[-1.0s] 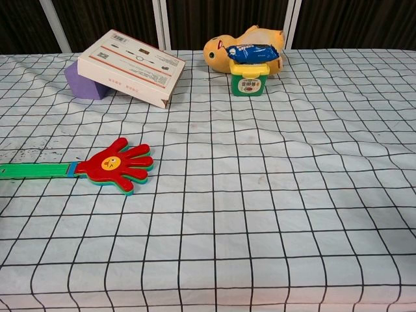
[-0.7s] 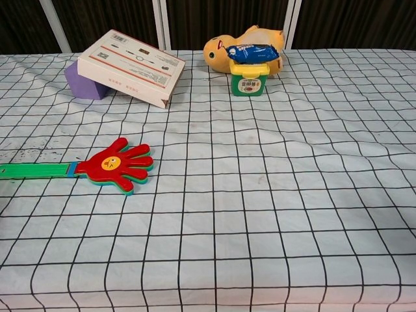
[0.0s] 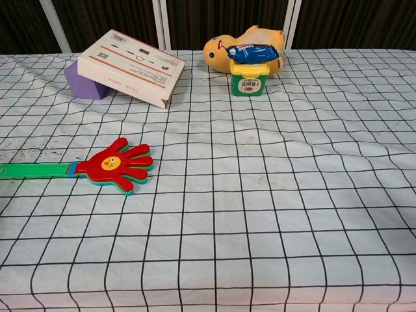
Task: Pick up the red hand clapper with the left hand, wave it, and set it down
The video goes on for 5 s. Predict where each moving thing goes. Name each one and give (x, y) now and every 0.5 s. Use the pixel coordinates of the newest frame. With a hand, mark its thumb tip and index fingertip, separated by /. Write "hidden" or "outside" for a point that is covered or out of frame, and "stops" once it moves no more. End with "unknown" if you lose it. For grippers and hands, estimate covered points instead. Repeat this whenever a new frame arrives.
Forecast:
red hand clapper: (84, 168) (84, 168) (84, 168) (84, 168) (84, 168) (85, 168) (86, 167) (95, 154) (106, 122) (114, 105) (114, 63)
left robot hand: outside outside (0, 135)/(5, 101) (30, 164)/(39, 135) (53, 175)/(60, 153) (68, 179)/(76, 159) (71, 175)/(80, 159) (81, 161)/(88, 146) (95, 134)/(98, 117) (99, 115)/(105, 95) (95, 76)/(102, 53)

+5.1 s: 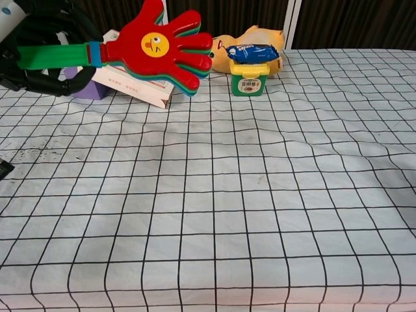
red hand clapper: (113, 53) (77, 29) (43, 66) (86, 23) (76, 28) (51, 53) (69, 34) (54, 45) (40, 83) (114, 80) (123, 118)
left robot hand: (94, 68)/(101, 44) (57, 45)/(65, 18) (24, 74)/(31, 50) (62, 33)/(70, 14) (50, 35)/(57, 21) (31, 63)/(38, 38) (48, 46)/(56, 20) (32, 55)/(39, 29) (18, 91)/(30, 68) (91, 89)/(104, 68) (103, 123)/(117, 107)

